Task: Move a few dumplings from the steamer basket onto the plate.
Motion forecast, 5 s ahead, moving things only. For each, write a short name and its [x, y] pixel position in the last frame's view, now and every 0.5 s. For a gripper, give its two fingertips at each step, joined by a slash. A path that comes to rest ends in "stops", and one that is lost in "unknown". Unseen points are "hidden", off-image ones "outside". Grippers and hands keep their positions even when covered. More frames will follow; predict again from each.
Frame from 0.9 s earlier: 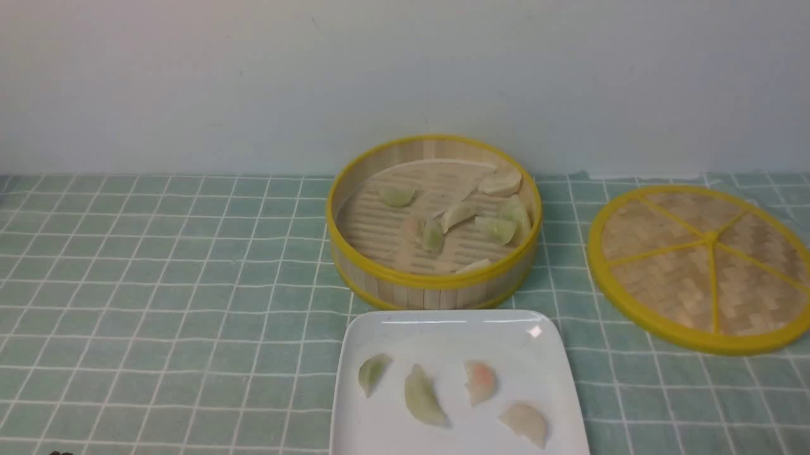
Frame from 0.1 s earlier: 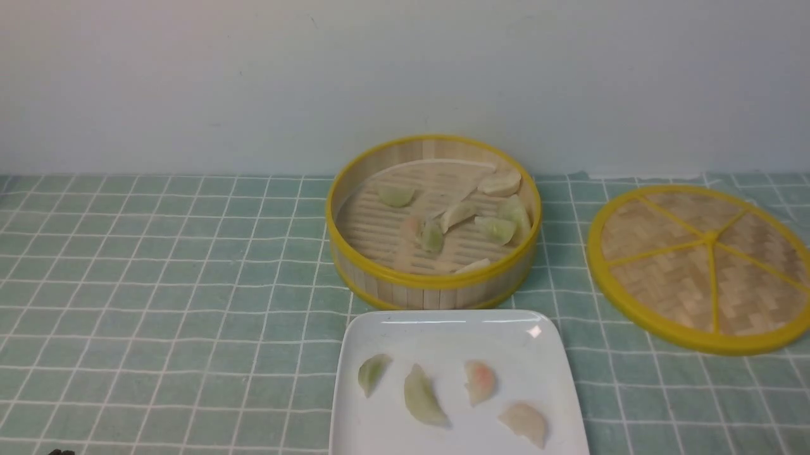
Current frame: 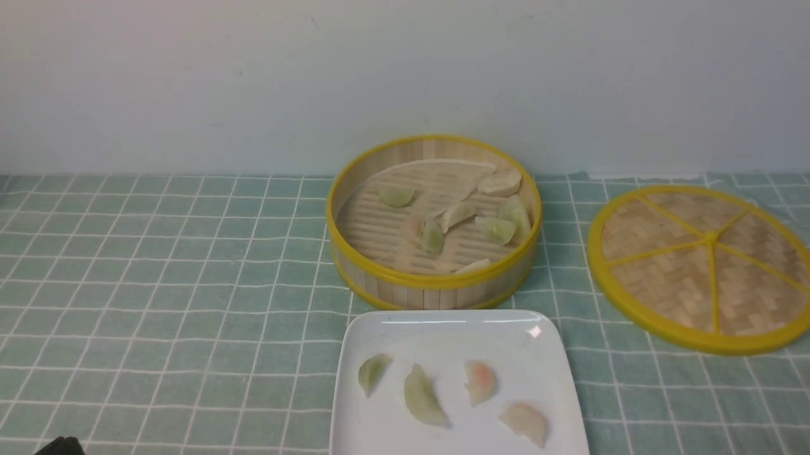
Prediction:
pink dumpling: [419, 229] [419, 229] [419, 229] hidden hidden hidden hidden [404, 305] [428, 350] [438, 369] [438, 369]
robot's left gripper: [81, 454]/[81, 454] outside [157, 260]/[157, 260] [350, 225]/[350, 225] [402, 206]/[416, 211] [398, 222]/[421, 230] [402, 142]/[418, 147] [405, 282]/[422, 292] [433, 337]/[458, 354] [448, 245]/[450, 246] [350, 198]/[350, 198]

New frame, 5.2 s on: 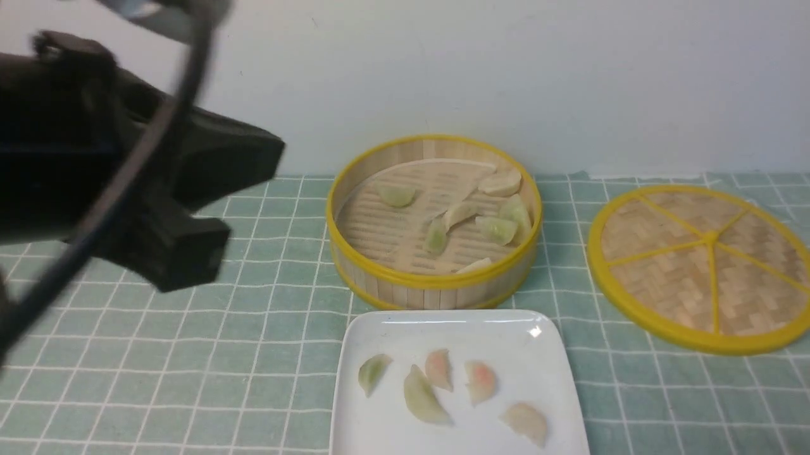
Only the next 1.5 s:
robot's left gripper: [268, 152]/[268, 152] [62, 253]/[62, 253] [53, 453]/[53, 453] outside

